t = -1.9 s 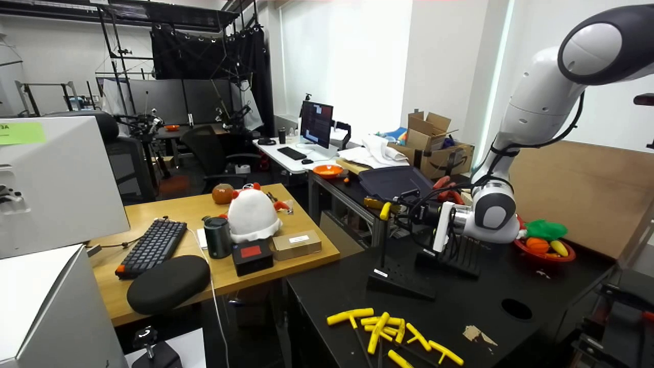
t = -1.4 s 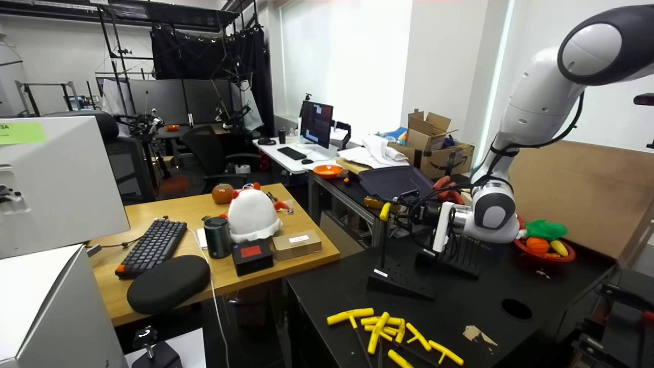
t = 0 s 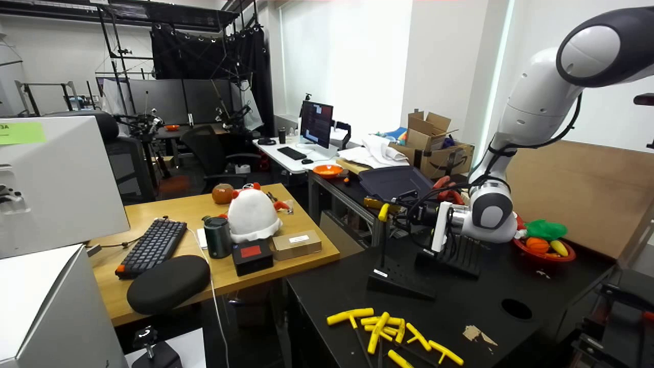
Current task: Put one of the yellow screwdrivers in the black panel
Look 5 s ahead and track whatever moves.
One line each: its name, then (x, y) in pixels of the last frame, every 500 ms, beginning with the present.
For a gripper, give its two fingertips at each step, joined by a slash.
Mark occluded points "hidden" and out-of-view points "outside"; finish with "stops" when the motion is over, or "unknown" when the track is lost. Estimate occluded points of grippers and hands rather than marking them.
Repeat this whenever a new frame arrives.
gripper: (383, 210)/(384, 203) (382, 210)/(383, 203) (382, 210)/(383, 203) (382, 210)/(383, 203) (382, 210)/(383, 203) (382, 210)/(383, 203) (380, 212)/(381, 205) (380, 212)/(381, 205) (381, 218)/(383, 203) (384, 225)/(387, 200) (384, 228)/(385, 203)

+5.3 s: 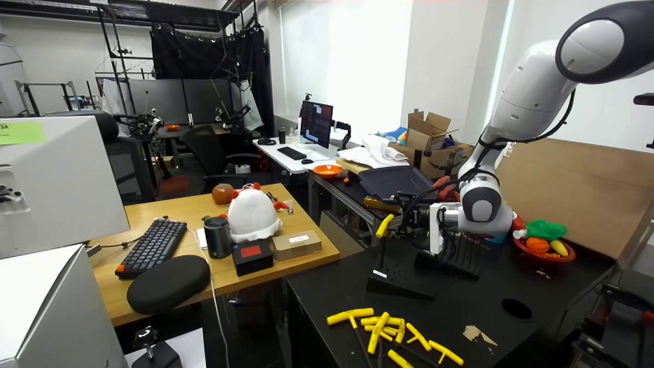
gripper: (385, 228)/(383, 203) (394, 231)/(386, 207) (412, 244)/(396, 222) (434, 257)/(411, 237) (448, 262)/(420, 246) (452, 241)/(420, 230) (460, 228)/(428, 223) (460, 201)/(428, 202) (455, 184)/(425, 190) (447, 179)/(419, 184) (443, 183)/(415, 187)

